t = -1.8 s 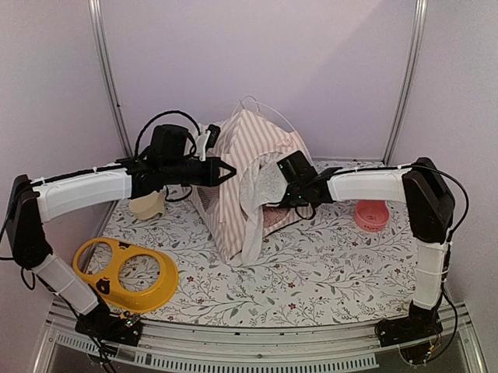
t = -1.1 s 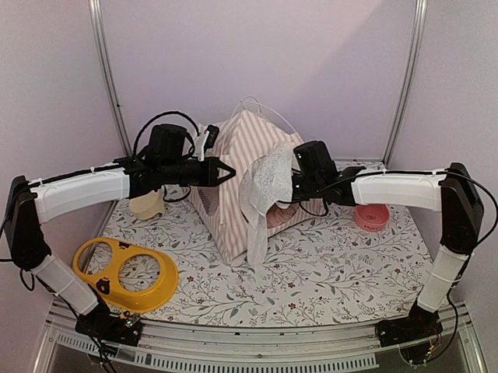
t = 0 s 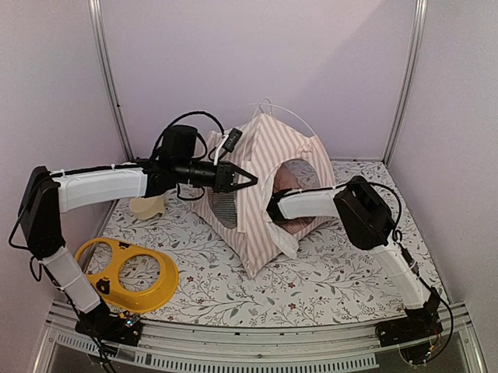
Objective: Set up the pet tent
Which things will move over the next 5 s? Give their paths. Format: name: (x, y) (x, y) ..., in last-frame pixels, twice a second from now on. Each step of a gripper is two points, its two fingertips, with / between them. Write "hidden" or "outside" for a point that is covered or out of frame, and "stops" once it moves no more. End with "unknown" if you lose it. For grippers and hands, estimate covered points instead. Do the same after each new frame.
pink striped pet tent: (261, 189) (259, 186) (258, 184) (253, 180) (248, 178) (246, 180) (247, 183) (243, 181) (241, 179) (241, 173) (253, 172)
pink cushion: (276, 203) (272, 204) (268, 205) (262, 201) (257, 198) (254, 200) (254, 202) (249, 198) (245, 193) (245, 190) hidden
robot's left gripper: (255, 180)/(255, 180) (236, 168)/(236, 168) (234, 168)/(234, 168) (231, 161)/(232, 161) (223, 162)/(223, 162) (220, 165)/(221, 165) (219, 172)/(220, 172) (216, 168)/(216, 168) (210, 162)/(211, 162) (214, 157)/(214, 157) (219, 148)/(219, 148)
robot's right gripper: (216, 209)/(226, 210) (239, 187)/(251, 185) (269, 188)/(279, 186) (255, 198)/(268, 195) (231, 198)/(244, 193) (268, 175)/(277, 173) (273, 202)/(286, 199) (251, 183)/(265, 180) (270, 202)/(281, 199) (288, 228)/(301, 226) (273, 223)/(289, 221)

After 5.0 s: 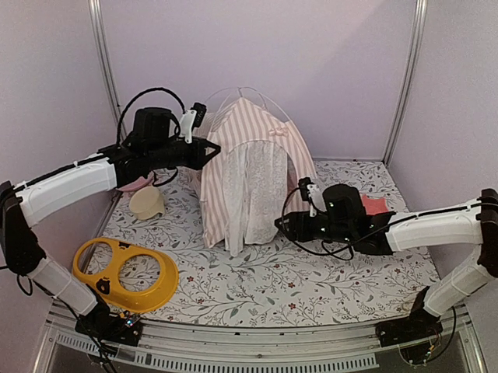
pink striped pet tent: (253, 172) (256, 176) (258, 178) (258, 175) (247, 164) (244, 162) (243, 163) (243, 164) (248, 161) stops
yellow double bowl holder: (125, 274) (125, 274) (125, 274) (125, 274) (125, 274) (125, 274) (125, 274) (125, 274) (125, 274) (125, 274) (146, 275)
robot's left gripper: (218, 149)/(219, 149) (221, 150)/(222, 150) (223, 154)/(224, 154) (224, 154)/(224, 154) (208, 143)/(208, 143) (204, 129)/(214, 131) (181, 129)/(201, 129) (147, 187)/(173, 180) (158, 248)/(185, 241) (156, 259)/(184, 250) (174, 267)/(201, 258)
robot's right gripper: (276, 223)/(292, 221) (247, 240)/(269, 238) (246, 245)/(267, 244) (245, 241)/(255, 240) (260, 205)/(260, 205) (261, 241)/(278, 239) (285, 217)/(305, 218) (278, 195)/(301, 197) (292, 174)/(314, 179) (300, 176)/(323, 180) (308, 176)/(331, 180)

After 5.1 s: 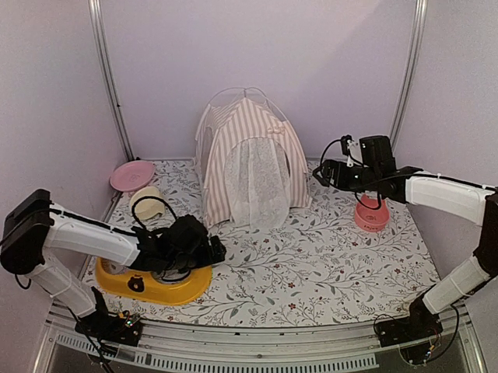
yellow double bowl holder: (153, 275) (241, 257) (242, 257) (242, 257) (242, 257) (246, 257) (256, 258) (263, 259) (253, 257) (254, 259) (259, 265)
pink cat-ear bowl: (372, 214) (372, 214) (371, 214) (368, 217) (363, 223) (351, 229) (327, 232) (305, 235) (293, 235) (287, 238) (292, 243)
robot's left gripper: (197, 259)/(225, 250) (253, 222)/(280, 214) (187, 219)/(212, 211) (154, 222)/(177, 212) (163, 244)/(185, 235) (189, 252)/(213, 246) (222, 237)/(245, 231) (217, 231)/(241, 225) (199, 242)/(224, 238) (199, 252)/(224, 249) (208, 252)/(232, 250)
robot's right gripper: (314, 173)/(337, 178) (327, 178)/(352, 184) (353, 202)/(375, 211) (350, 214)/(362, 218) (350, 215)/(351, 216) (339, 220)/(340, 220) (322, 215)/(323, 215) (283, 230)/(285, 230) (269, 233)/(270, 233) (264, 236)/(265, 235) (265, 248)/(268, 247)

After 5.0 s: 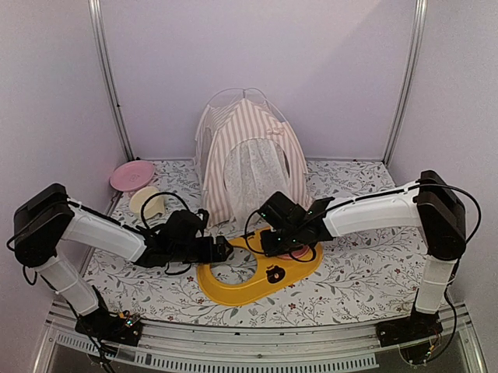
robot's left gripper: (208, 252)/(233, 249) (205, 232)/(229, 230) (145, 207)/(169, 196) (135, 222)/(148, 201) (150, 225)/(149, 202) (150, 217)/(145, 198) (146, 215)/(145, 208) (136, 195)/(138, 186) (144, 170)/(165, 165) (147, 184)/(169, 195) (145, 187)/(164, 199)
robot's right gripper: (264, 249)/(270, 248) (270, 256)/(293, 252) (285, 245)/(310, 245) (300, 245)/(327, 246) (295, 231)/(322, 232) (295, 225)/(322, 227) (295, 225)/(322, 227) (293, 224)/(319, 226) (288, 218)/(314, 219) stops

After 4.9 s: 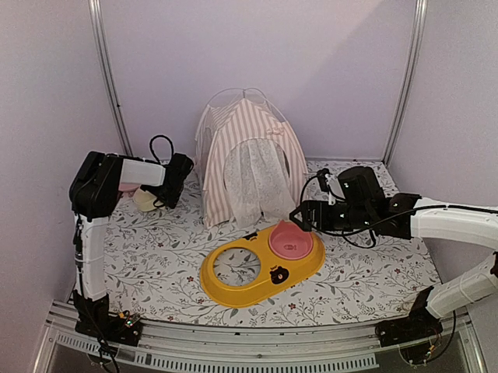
yellow double bowl holder: (262, 265) (262, 265) (262, 265) (265, 267) (270, 270) (270, 270) (269, 270) (269, 270) (274, 266) stops
pink cat-ear bowl: (290, 240) (290, 240) (290, 240) (292, 240) (296, 241) (296, 241) (296, 241) (296, 241) (301, 238) stops
cream cat-ear bowl: (149, 197) (147, 196) (169, 216) (200, 240) (227, 255) (242, 267) (245, 268) (247, 269) (252, 267) (255, 264) (255, 264)
robot's left gripper: (145, 187)/(165, 199) (147, 186)/(156, 191) (153, 178)/(164, 178) (195, 236)/(201, 231) (219, 243)/(224, 238) (236, 255)/(246, 249) (223, 241)/(238, 243) (229, 256)/(234, 258) (240, 250)/(245, 252) (252, 237)/(263, 242) (209, 201)/(235, 208)
robot's right gripper: (290, 217)/(316, 217) (290, 216)/(316, 216) (290, 216)/(316, 216) (288, 212)/(315, 212) (287, 216)/(314, 215) (287, 216)/(313, 216) (287, 216)/(313, 216) (287, 217)/(313, 216) (288, 223)/(315, 222) (294, 223)/(321, 224) (320, 203)/(346, 208)

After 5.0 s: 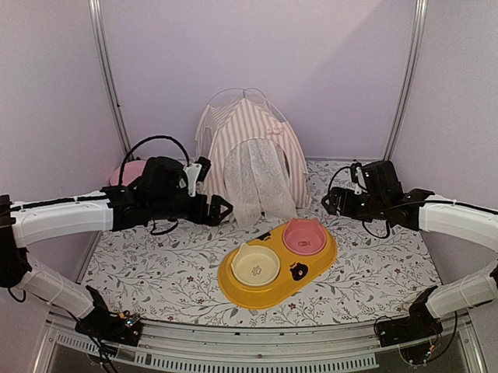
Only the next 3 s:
robot's left gripper: (205, 202)/(231, 208) (151, 197)/(175, 192) (123, 207)/(147, 201) (103, 203)/(129, 197) (104, 196)/(131, 191) (108, 194)/(135, 192) (108, 194)/(135, 192)
robot's right gripper: (323, 201)/(349, 207) (374, 192)/(398, 201) (385, 197)/(409, 203) (385, 192)/(410, 195) (378, 190)/(402, 188) stops

